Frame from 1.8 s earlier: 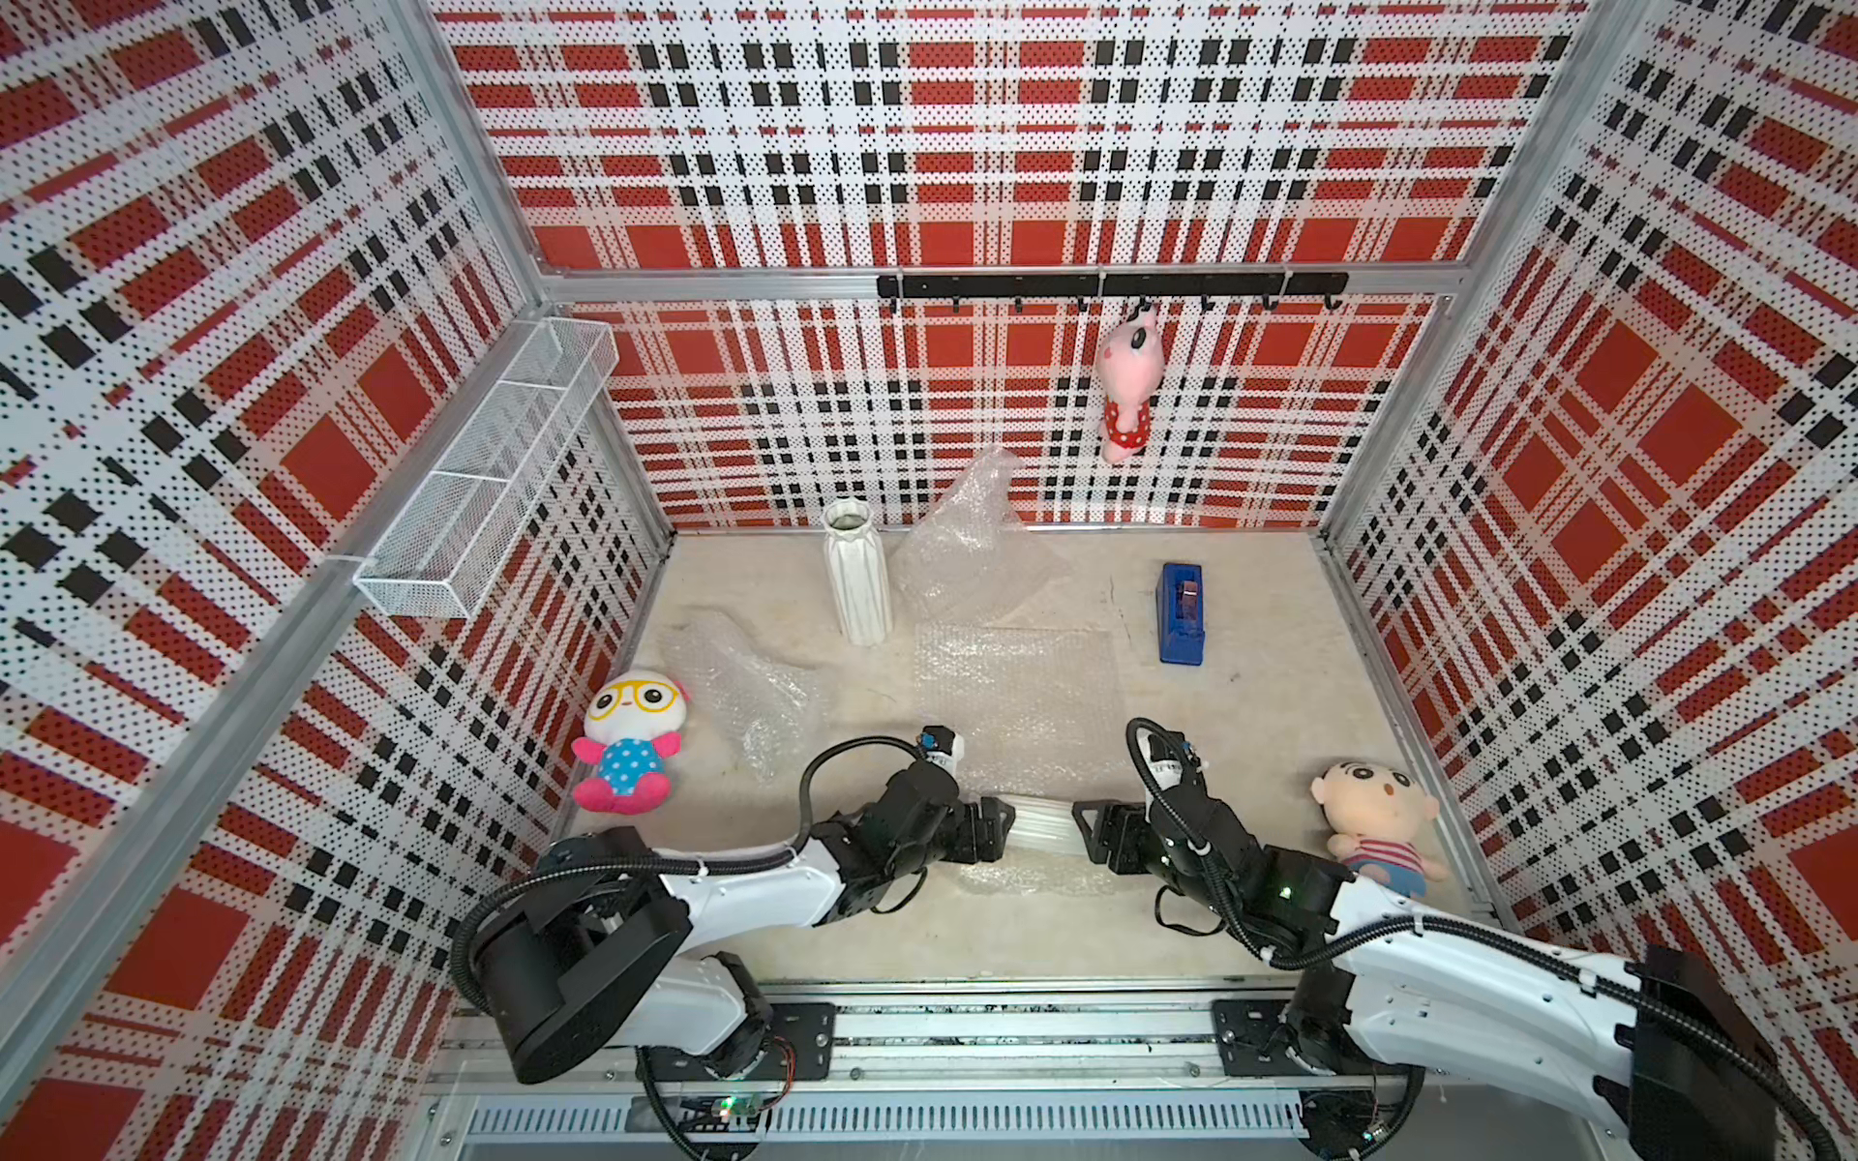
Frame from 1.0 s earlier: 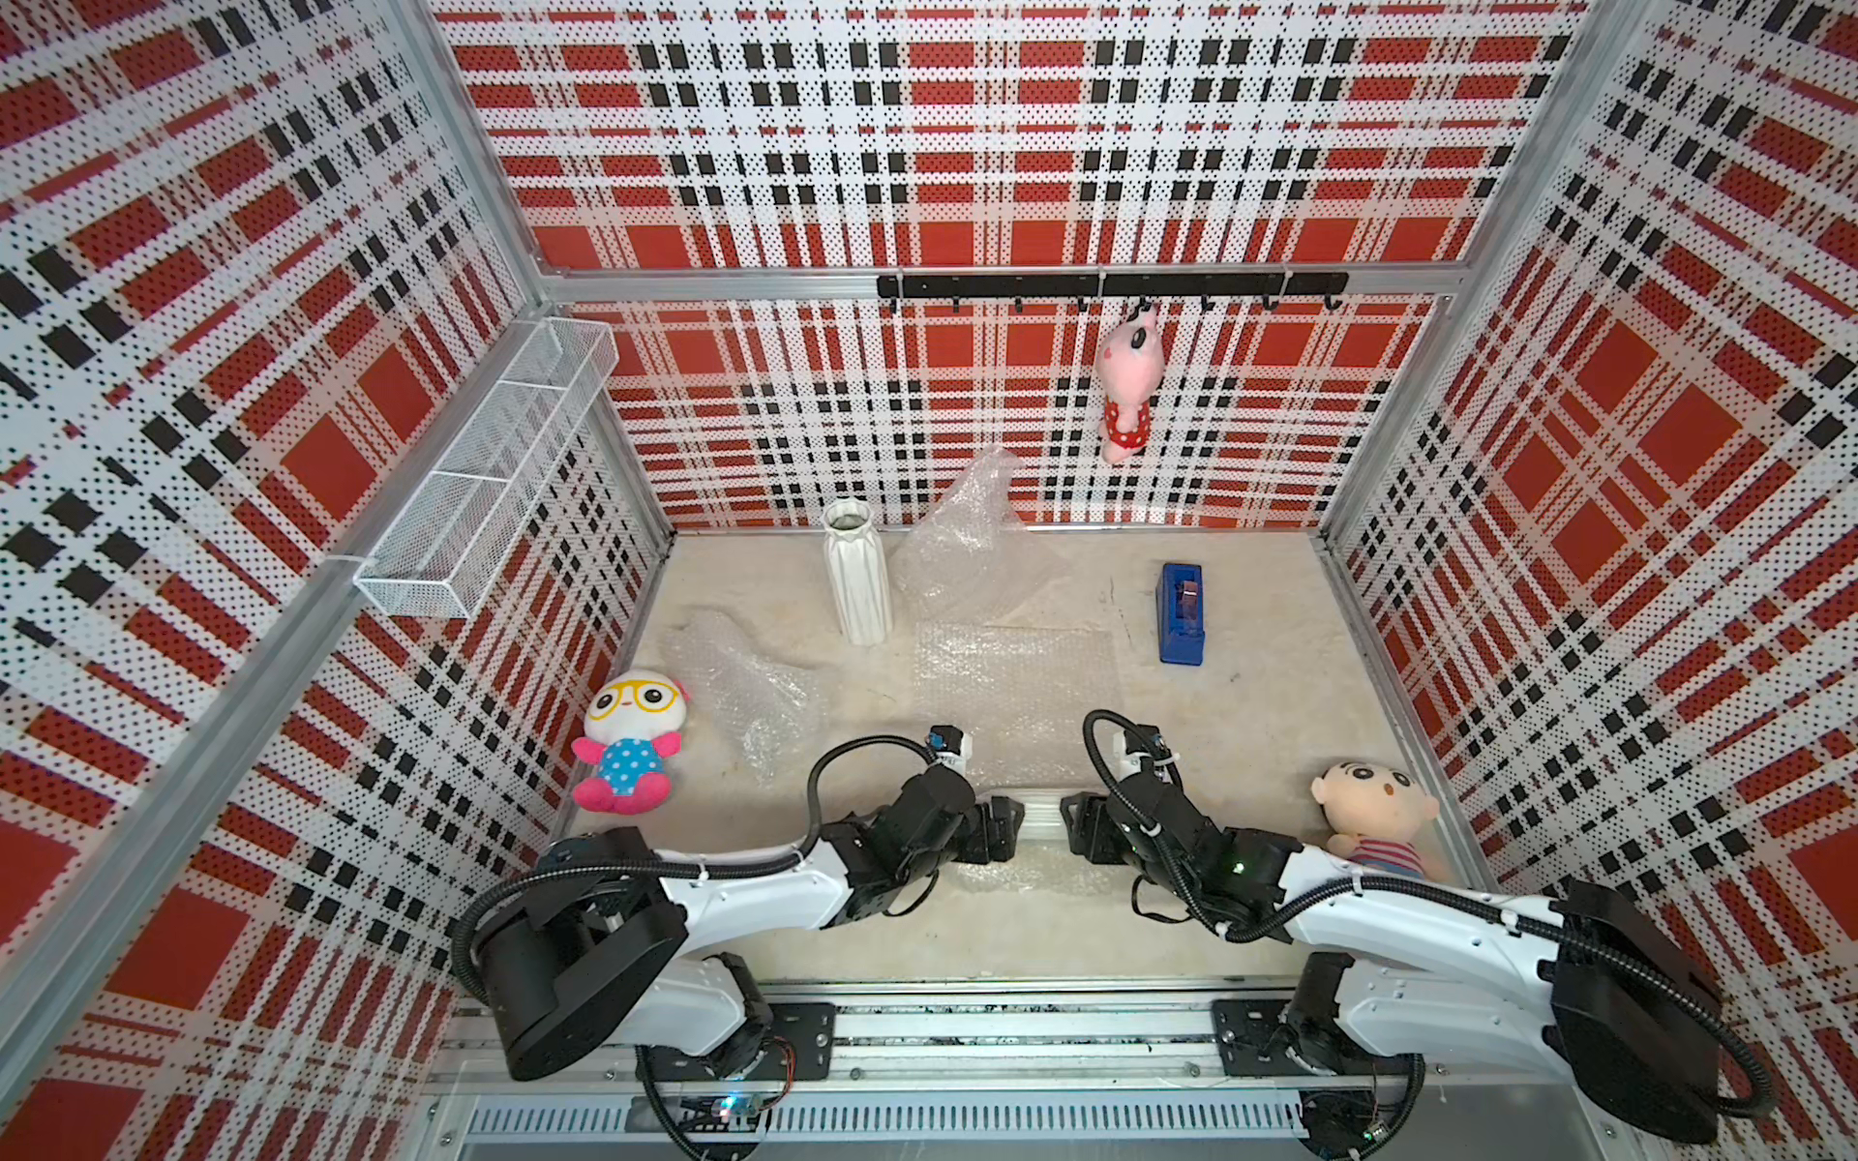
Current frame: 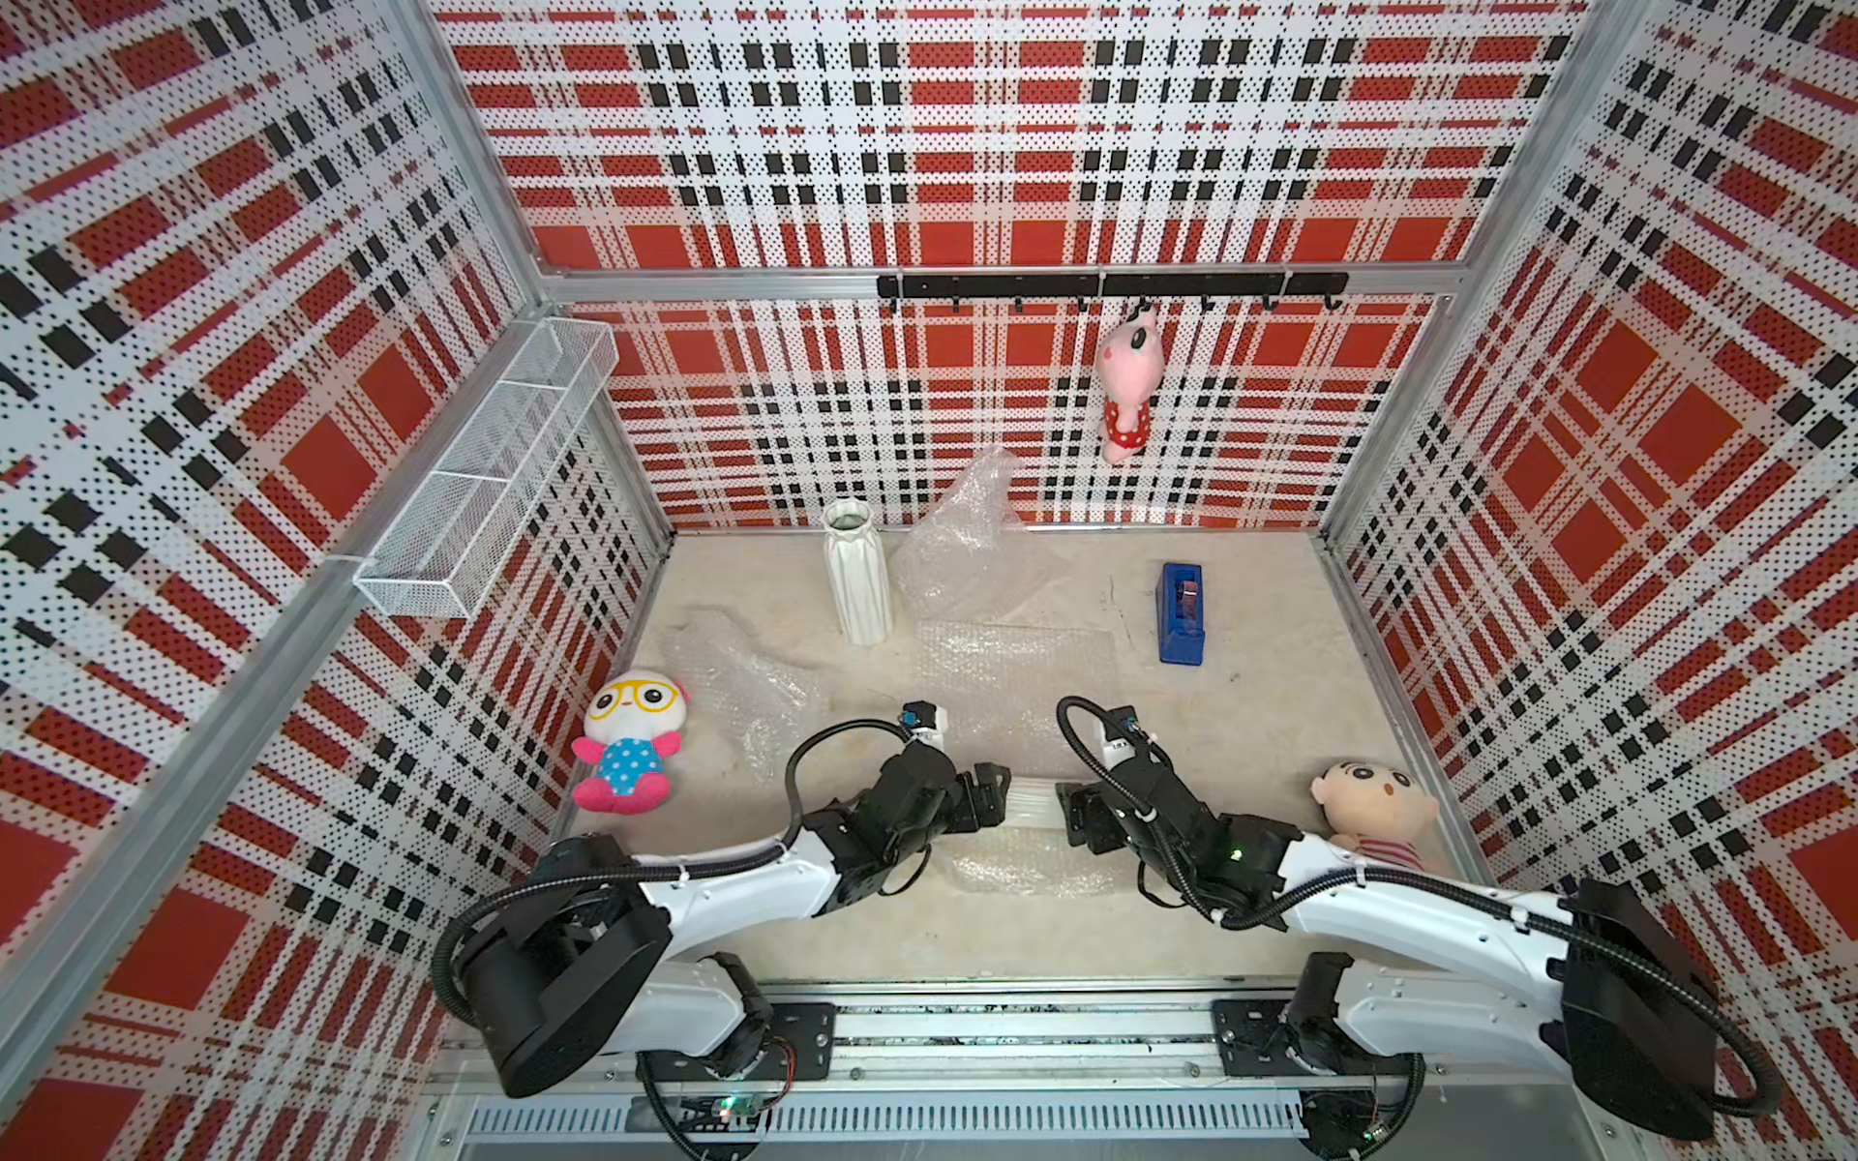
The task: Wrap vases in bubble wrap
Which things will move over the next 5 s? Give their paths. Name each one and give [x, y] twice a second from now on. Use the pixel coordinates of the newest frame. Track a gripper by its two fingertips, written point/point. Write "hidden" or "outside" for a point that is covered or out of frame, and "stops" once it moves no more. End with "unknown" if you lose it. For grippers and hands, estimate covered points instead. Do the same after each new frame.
white ribbed vase: [1031, 804] [1031, 798] [1031, 798] [1031, 798] [1031, 794] [1031, 788] [1031, 777] [1031, 768] stops
clear bubble wrap sheet: [1025, 755] [1025, 755] [1025, 752] [1025, 747] [1023, 739] [1020, 728] [1017, 719] stops
robot's left gripper: [948, 779]/[1006, 773] [916, 753]/[970, 743] [882, 743]/[934, 731] [878, 747]/[932, 734] [908, 759]/[965, 754] [926, 761]/[983, 762] [928, 758]/[984, 760] [923, 755]/[979, 755] [921, 749]/[975, 748] [884, 699]/[938, 689] [935, 812]/[981, 818]
robot's right gripper: [1059, 788]/[1120, 772] [1022, 878]/[1055, 831] [1020, 905]/[1046, 855] [1025, 888]/[1038, 863] [1040, 865]/[1041, 863] [1038, 827]/[1039, 825] [1041, 791]/[1046, 785] [1037, 768]/[1046, 757] [1036, 760]/[1051, 740] [1030, 753]/[1051, 726] [1029, 743]/[1051, 716]

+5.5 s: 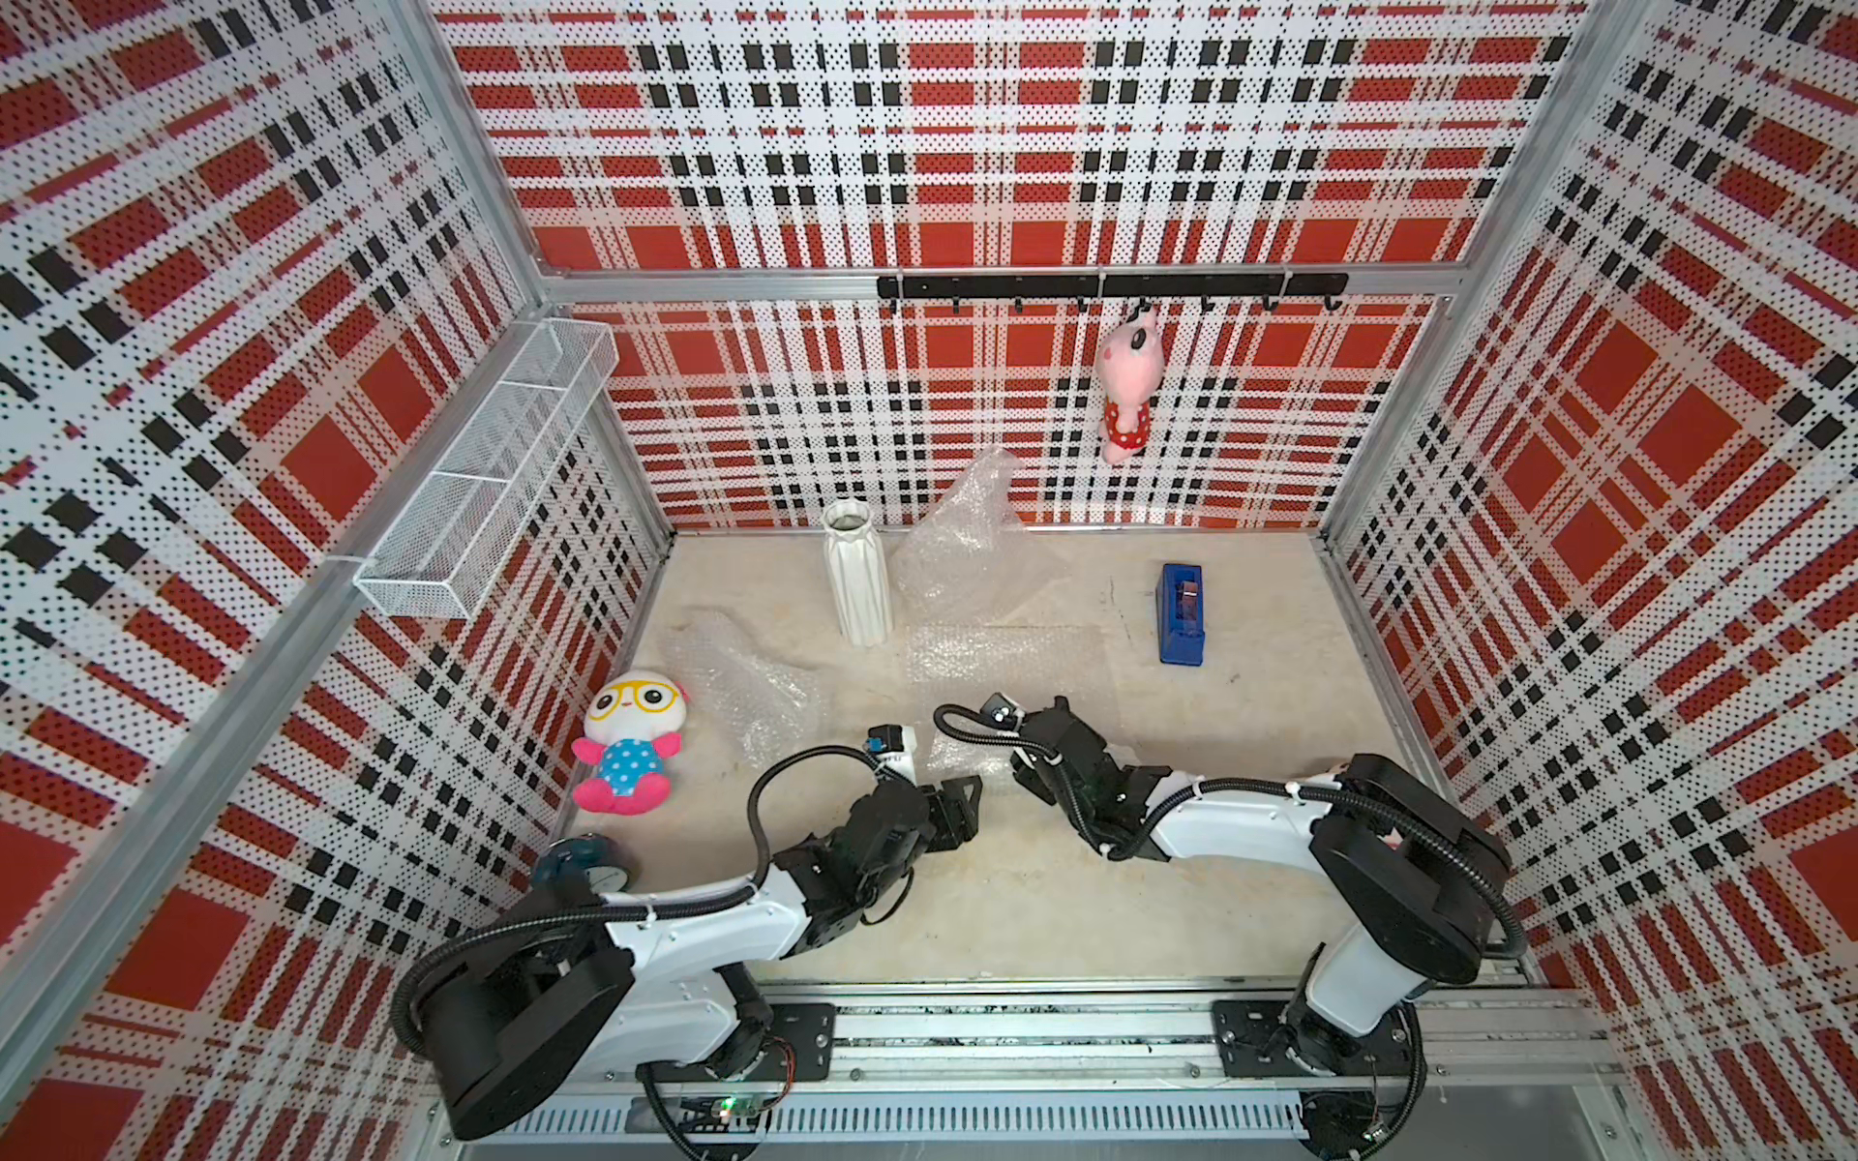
white ribbed vase: [1019, 755] [1019, 747] [1019, 744] [1019, 748] [1018, 752] [1016, 757] [1009, 769] [1004, 787] [1004, 805] stops
clear bubble wrap sheet: [1010, 702] [1010, 698] [1010, 698] [1010, 700] [1011, 702] [1013, 705] [1016, 717] [1021, 736] [1025, 755] stops
robot's left gripper: [933, 787]/[977, 780] [930, 769]/[981, 755] [924, 778]/[975, 763] [922, 773]/[973, 758] [922, 773]/[974, 758] [915, 767]/[966, 751] [896, 753]/[947, 735] [887, 753]/[938, 733] [887, 772]/[949, 748] [905, 770]/[962, 752] [917, 761]/[967, 747]
robot's right gripper: [1024, 739]/[1048, 712] [1024, 730]/[1052, 700] [1035, 714]/[1074, 672] [1034, 783]/[1051, 719] [1038, 789]/[1044, 723] [1038, 789]/[1041, 733] [1025, 789]/[1034, 743] [989, 812]/[1012, 776] [970, 821]/[997, 798] [967, 819]/[995, 801] [970, 818]/[1009, 794]

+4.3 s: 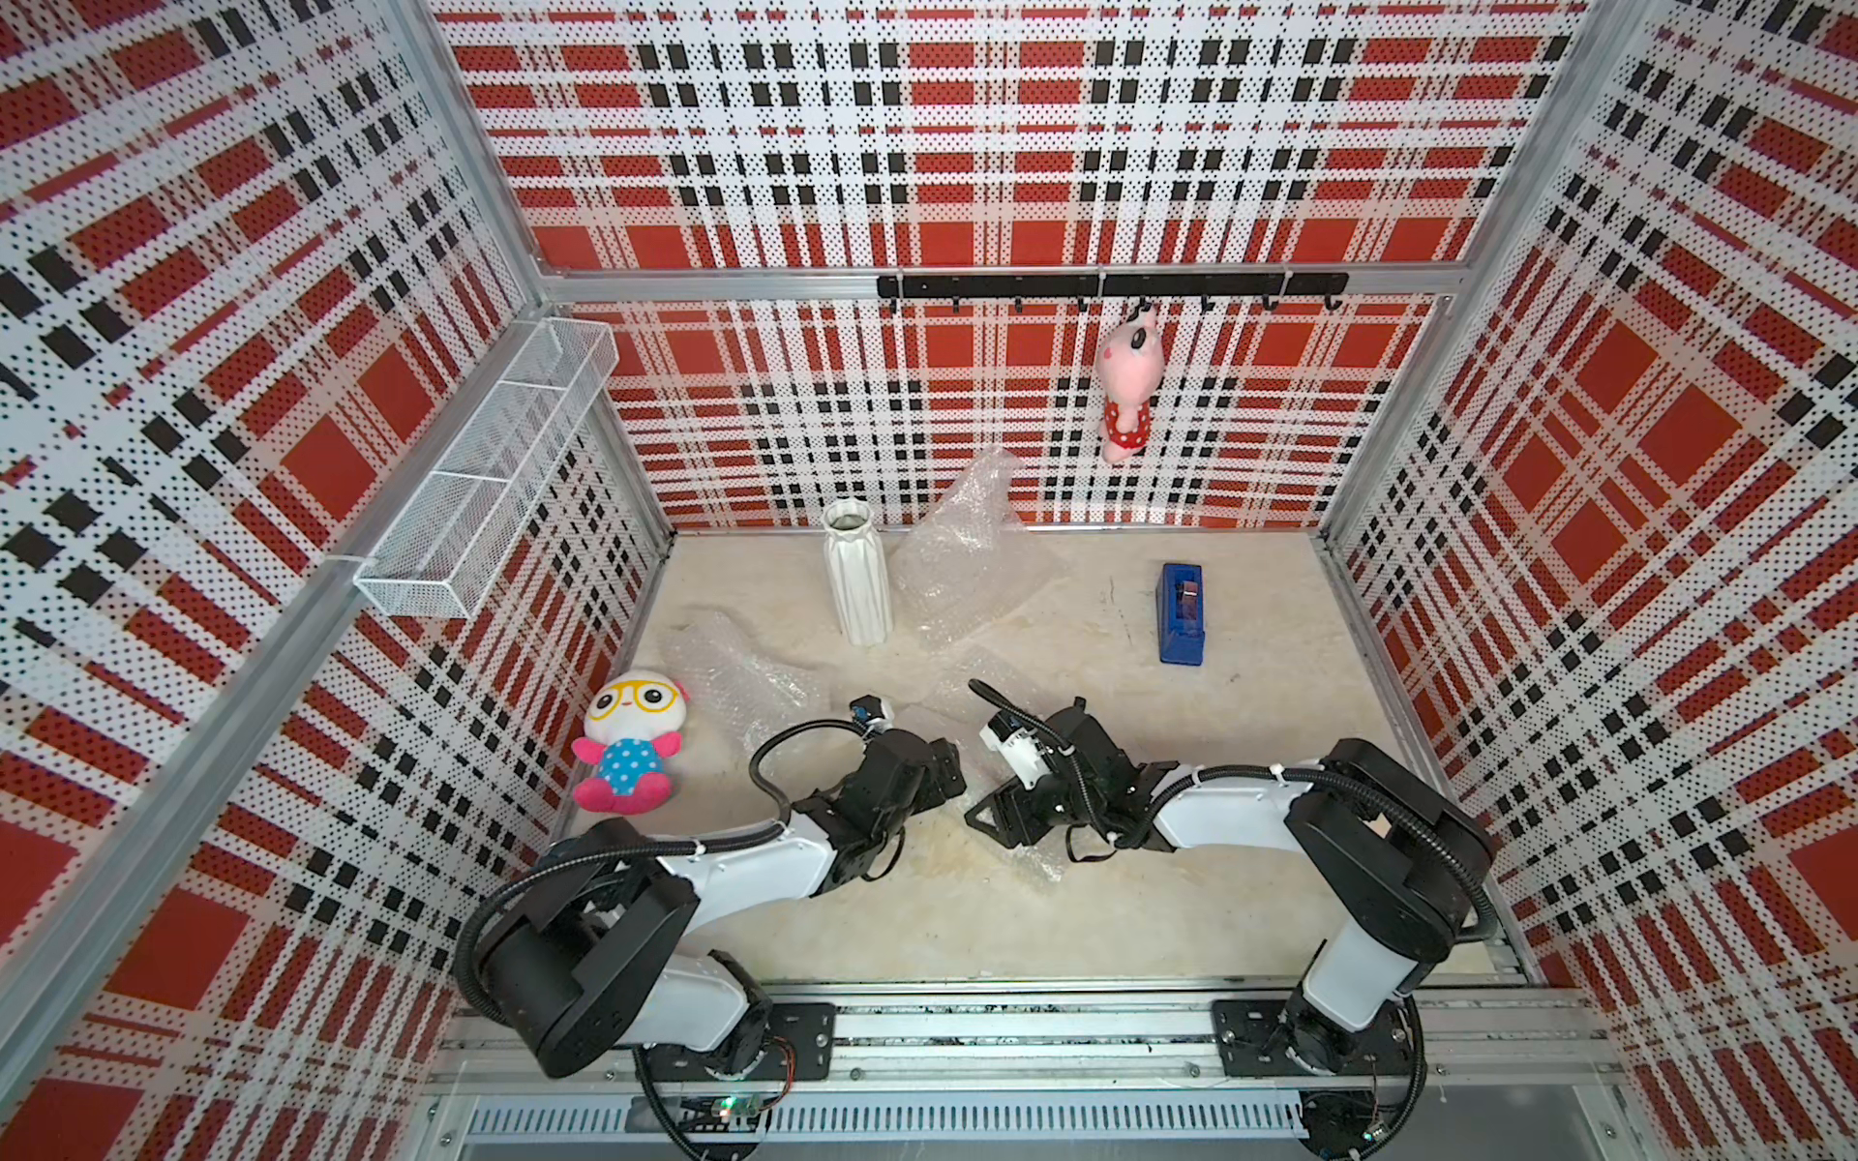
robot's left gripper: [894, 773]/[954, 751] [913, 763]/[963, 748] [921, 760]/[970, 746] [921, 761]/[971, 746] [921, 762]/[970, 746] [915, 759]/[974, 740] [886, 743]/[947, 720] [928, 762]/[982, 748] [937, 766]/[984, 754] stops
robot's right gripper: [968, 821]/[995, 800] [968, 817]/[1000, 798] [981, 823]/[1028, 794] [982, 827]/[1032, 781] [982, 836]/[1028, 794] [978, 837]/[1015, 807] [982, 832]/[1016, 819] [977, 828]/[1008, 823] [981, 828]/[1027, 815] [981, 830]/[1034, 798] [964, 838]/[1017, 802]

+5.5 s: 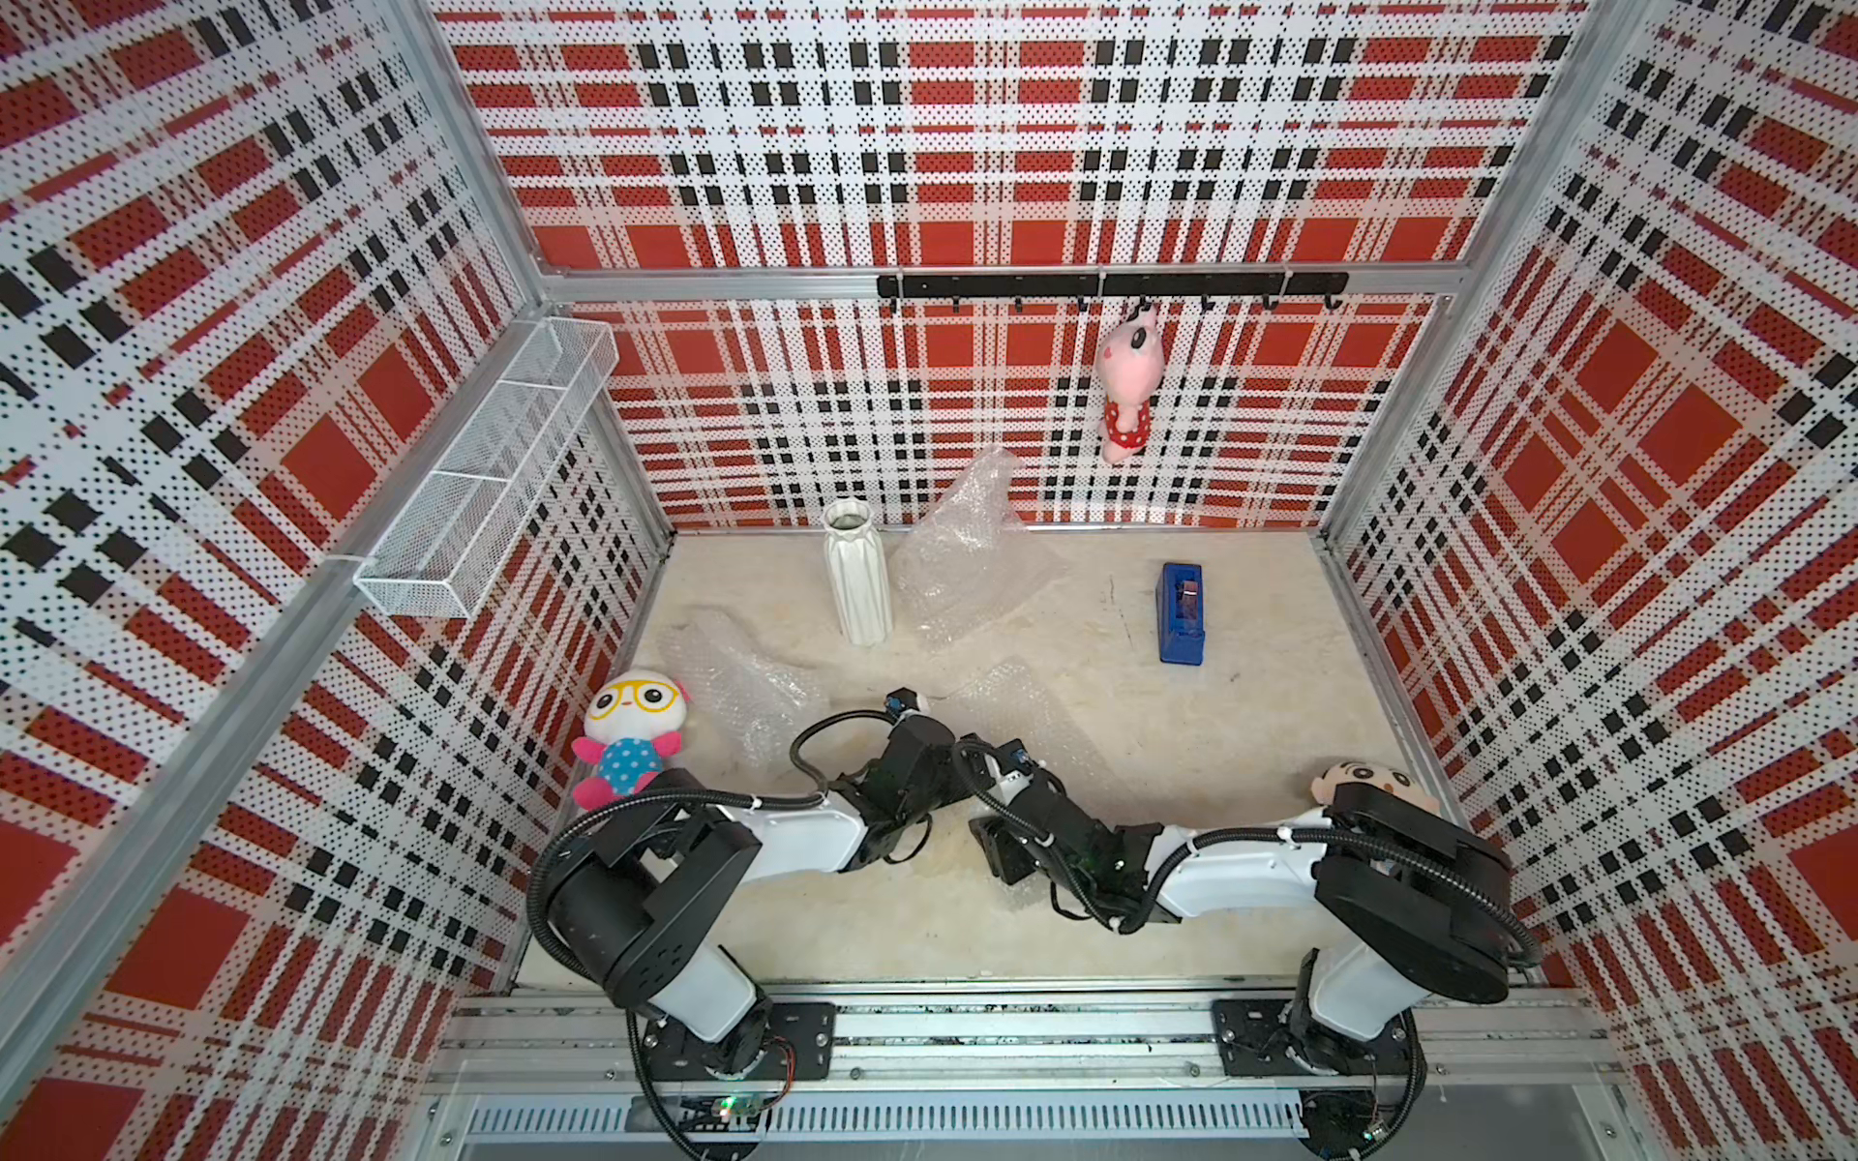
robot's left gripper: [934, 770]/[989, 750] [926, 747]/[985, 725] [948, 749]/[995, 735] [956, 747]/[1001, 733] [961, 748]/[1005, 734] [963, 750]/[1010, 734] [955, 732]/[1013, 712] [971, 736]/[1025, 724] [985, 740]/[1026, 731] stops
robot's right gripper: [975, 825]/[1012, 806] [1005, 813]/[1030, 811] [1008, 813]/[1031, 816] [1021, 797]/[1065, 792] [990, 810]/[1043, 784] [996, 824]/[1040, 800] [1010, 816]/[1045, 806] [1024, 810]/[1046, 815] [1028, 800]/[1068, 802] [1008, 798]/[1060, 781] [1014, 816]/[1058, 803]

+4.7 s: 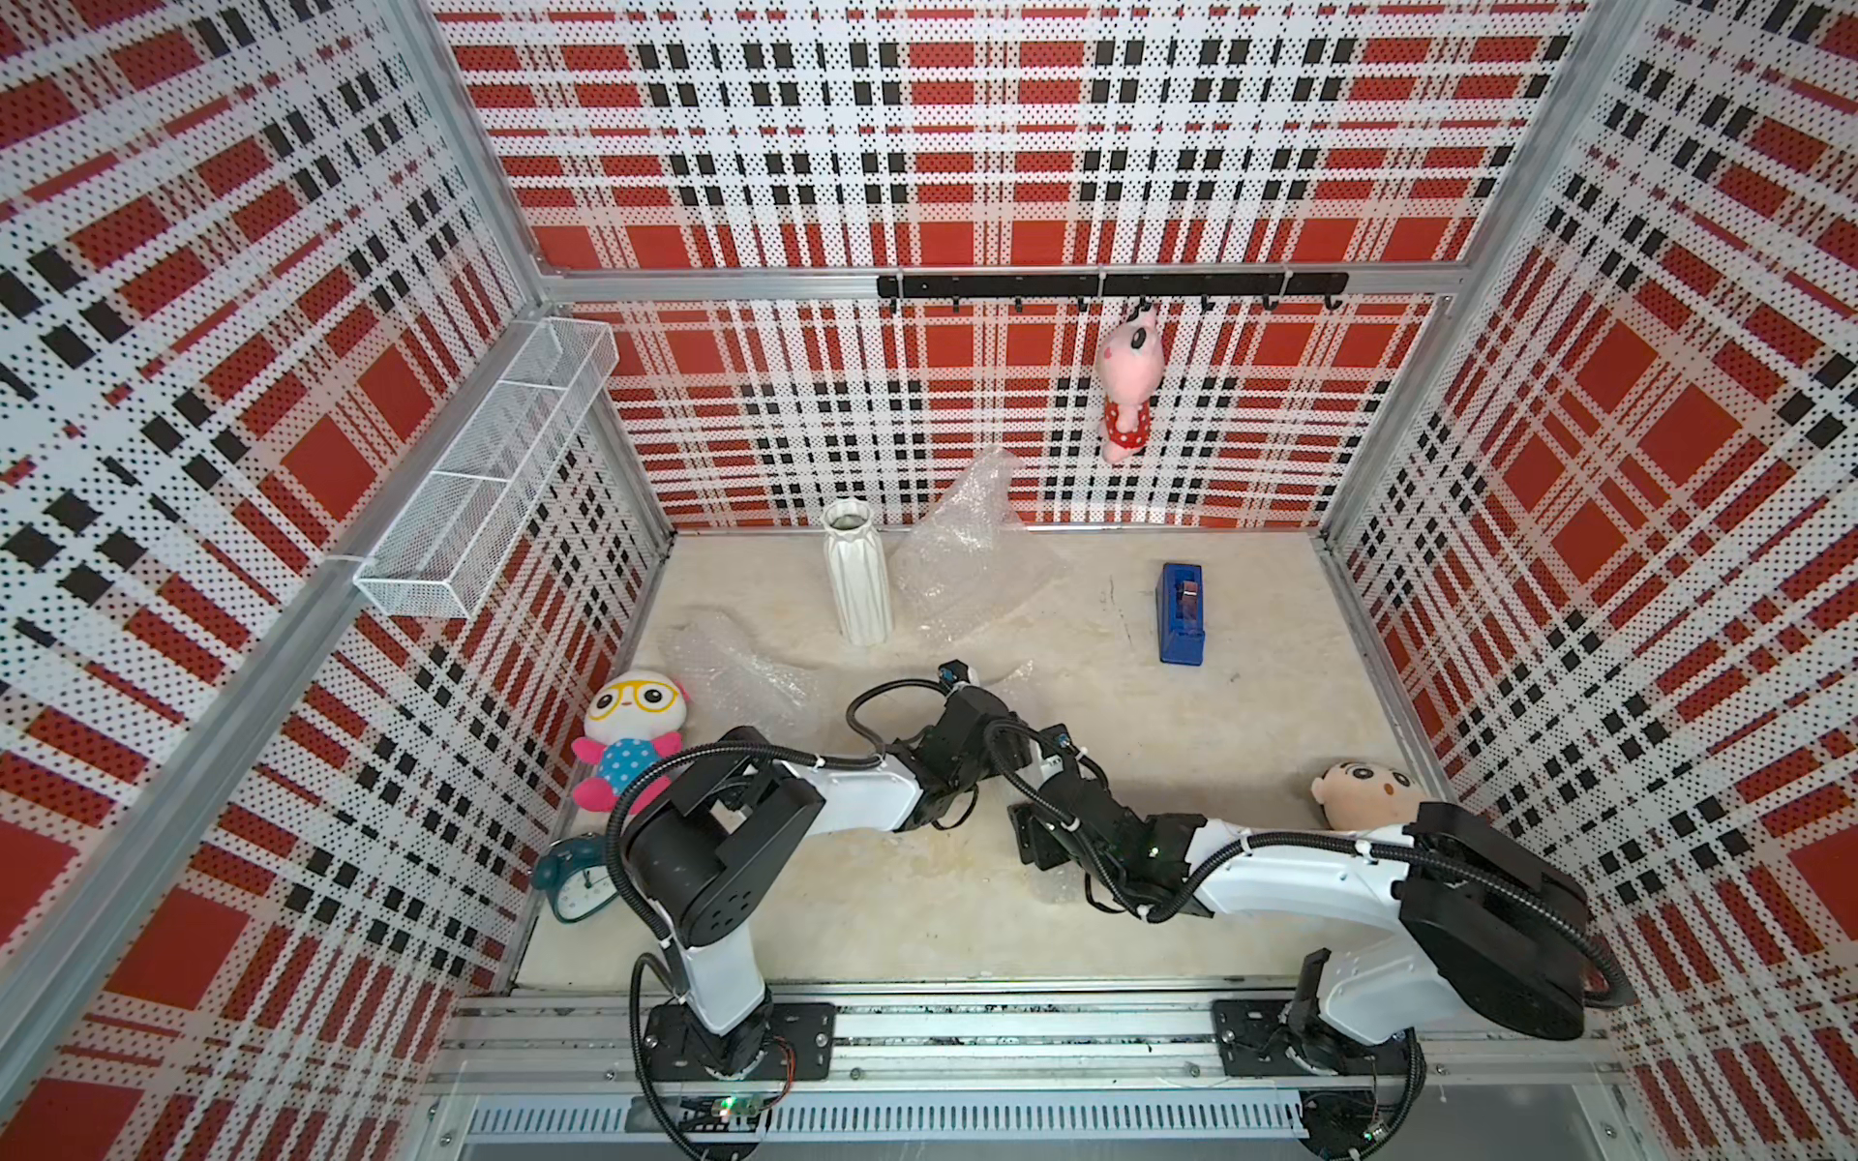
robot's right gripper: [1011, 810]/[1063, 793] [1018, 813]/[1059, 804] [1015, 818]/[1045, 820] [1019, 814]/[1048, 819] [1075, 741]/[1110, 747] [1087, 772]/[1109, 781] [1077, 792]/[1089, 797] [1059, 784]/[1061, 785] [1026, 798]/[1029, 797] stops

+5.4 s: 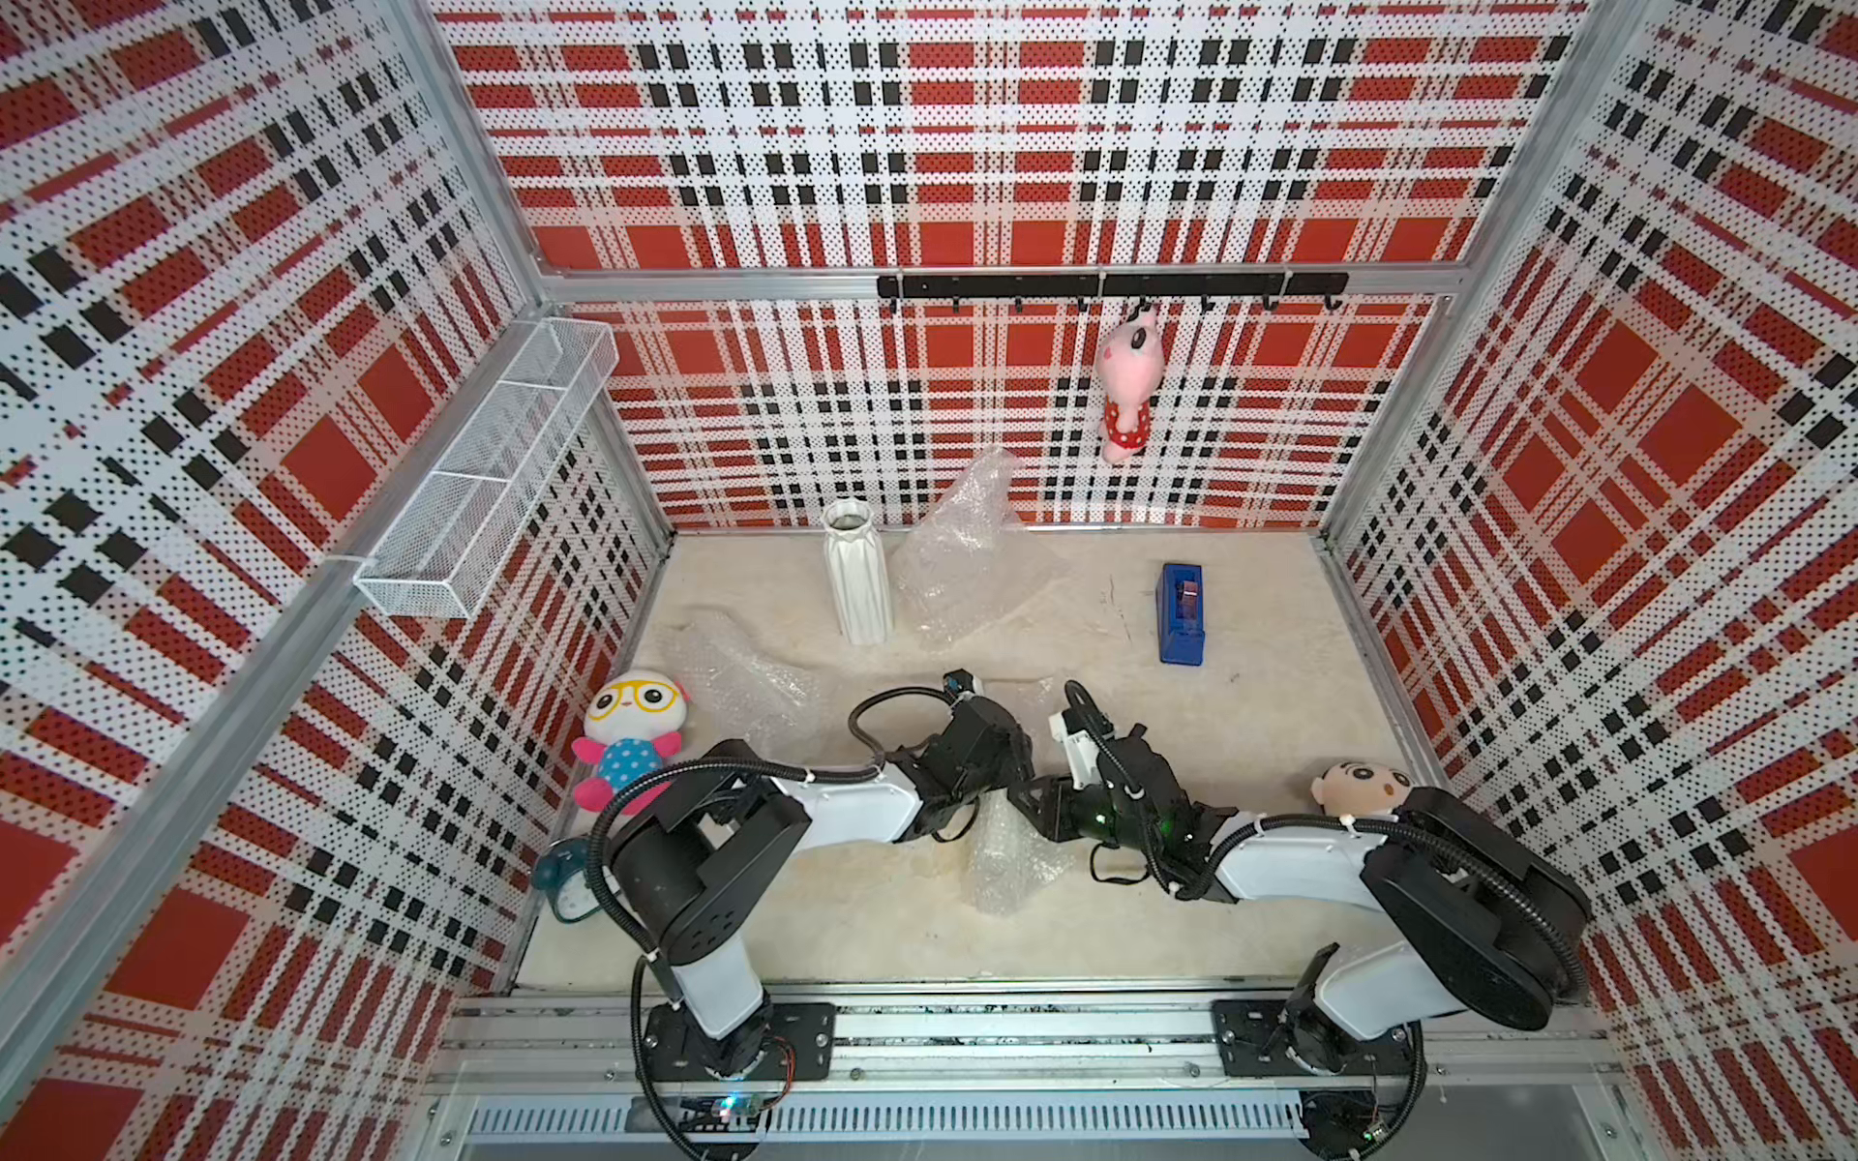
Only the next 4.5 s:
robot's right gripper: [1010, 793]/[1020, 792] [1062, 759]/[1087, 756] [1190, 629]/[1215, 638] [1201, 610]/[1216, 619] [1192, 612]/[1204, 621] [1193, 611]/[1204, 620] [1191, 610]/[1201, 616] [1187, 614]/[1194, 620] stops

